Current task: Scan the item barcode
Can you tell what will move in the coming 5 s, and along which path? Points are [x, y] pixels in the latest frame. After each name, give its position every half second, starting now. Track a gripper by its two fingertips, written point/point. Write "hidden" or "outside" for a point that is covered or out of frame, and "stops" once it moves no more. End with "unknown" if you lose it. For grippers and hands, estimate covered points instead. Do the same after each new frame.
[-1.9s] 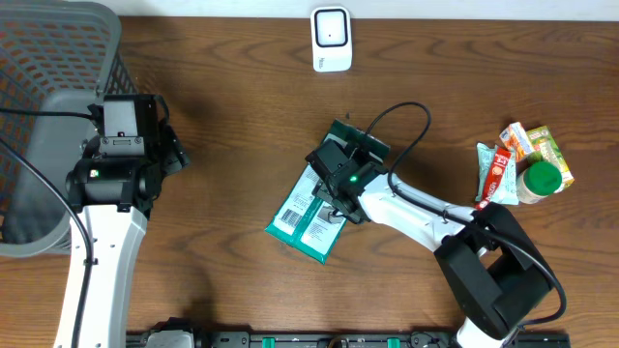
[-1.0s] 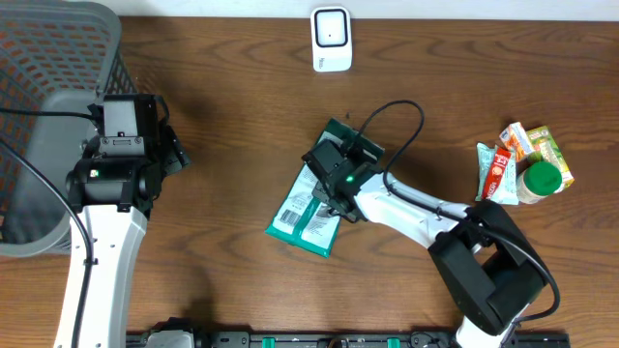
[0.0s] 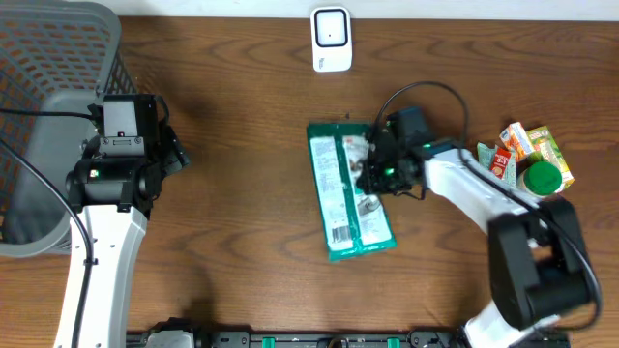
green 3M gloves packet: [350, 190] [352, 186] [353, 181] [354, 180] [355, 181] [355, 181] [355, 182] [355, 182] [355, 182] [348, 175] [341, 169]
robot's left gripper: [119, 169]/[165, 148] [119, 169]/[165, 148] [119, 169]/[165, 148] [119, 169]/[165, 148] [119, 169]/[165, 148] [119, 169]/[165, 148] [119, 169]/[165, 148] [119, 169]/[165, 148] [124, 168]/[169, 148] [252, 163]/[274, 162] [303, 160]/[323, 164]
robot's right gripper: [359, 183]/[359, 183] [365, 172]/[365, 172] [365, 173]/[365, 173] [366, 175]/[366, 175] [366, 175]/[366, 175] [366, 176]/[366, 176] [366, 176]/[366, 176] [366, 176]/[366, 176] [367, 178]/[367, 178] [360, 168]/[360, 168] [352, 165]/[352, 165]

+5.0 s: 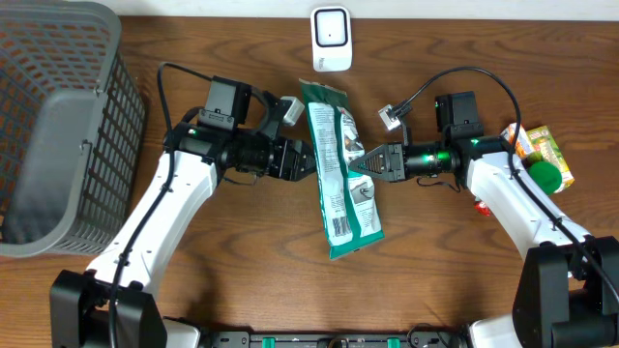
green 3M gloves packet: [341, 169] [358, 159] [362, 159] [354, 158] [346, 157] [337, 148] [333, 140] [339, 145] [339, 144] [340, 142] [348, 132]
robot's left gripper: [303, 160]/[323, 164] [297, 155]/[320, 161] [299, 151]/[323, 157] [313, 149]/[335, 157] [328, 154]/[335, 157] [330, 144]/[331, 144] [324, 128]/[324, 128] [327, 133]/[328, 132] [327, 132]/[328, 132] [325, 130]/[327, 129] [266, 115]/[284, 107]
robot's right gripper: [352, 165]/[352, 165] [372, 158]/[372, 158] [374, 158]/[374, 158] [369, 161]/[369, 161] [355, 164]/[355, 164] [362, 163]/[369, 163] [365, 174]/[368, 166] [358, 178]/[355, 169] [348, 178]/[344, 169] [341, 172]/[341, 172] [345, 167]/[345, 167]

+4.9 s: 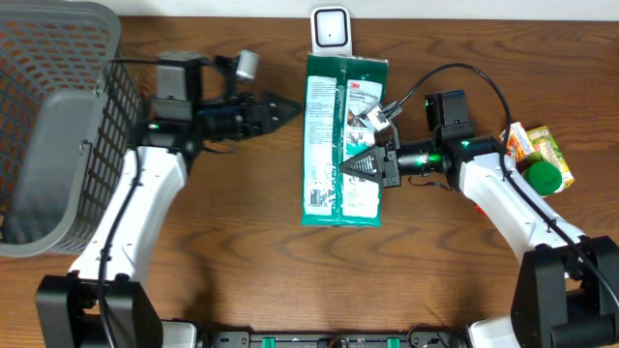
green 3M gloves packet: [343, 140] [368, 101] [271, 24] [278, 45] [280, 28] [317, 44] [376, 81] [435, 118] [444, 154] stops
robot's left gripper: [281, 114]/[298, 108] [224, 140]/[247, 129] [169, 153]/[208, 138] stops
robot's right gripper: [342, 166]/[342, 166] [364, 132]/[364, 132] [312, 89]/[312, 89] [303, 38]/[303, 38] [309, 24]/[309, 24] [311, 12]/[311, 12] [346, 37]/[346, 37] [447, 127]/[447, 127] [438, 158]/[482, 156] [442, 135]/[488, 132] [442, 135]/[488, 132]

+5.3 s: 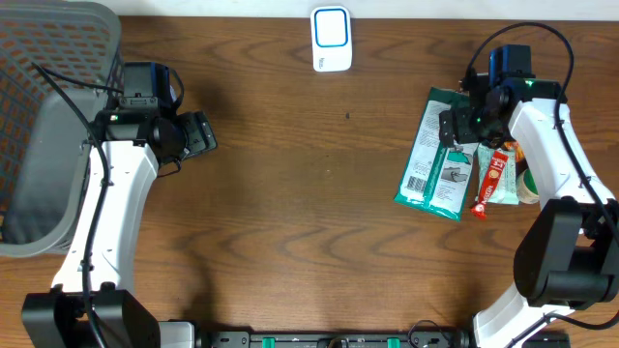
robot's left gripper: [167, 154]/[206, 138] [148, 142]/[192, 125] [96, 176]/[150, 158] [85, 231]/[139, 213] [77, 217]/[131, 208] [76, 198]/[130, 194] [116, 184]/[162, 179] [144, 190]/[185, 181] [157, 202]/[199, 194] stops

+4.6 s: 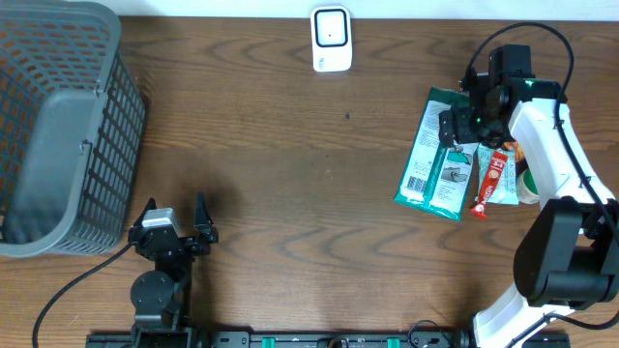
robot's right gripper: [442, 135]/[488, 132] [442, 135]/[488, 132] [442, 135]/[488, 132] [449, 123]/[498, 119] [505, 112]/[582, 105] [544, 246]/outside [509, 212]/[591, 209] [483, 194]/[559, 186] [442, 194]/[497, 187] [436, 201]/[488, 194] [436, 201]/[488, 194]

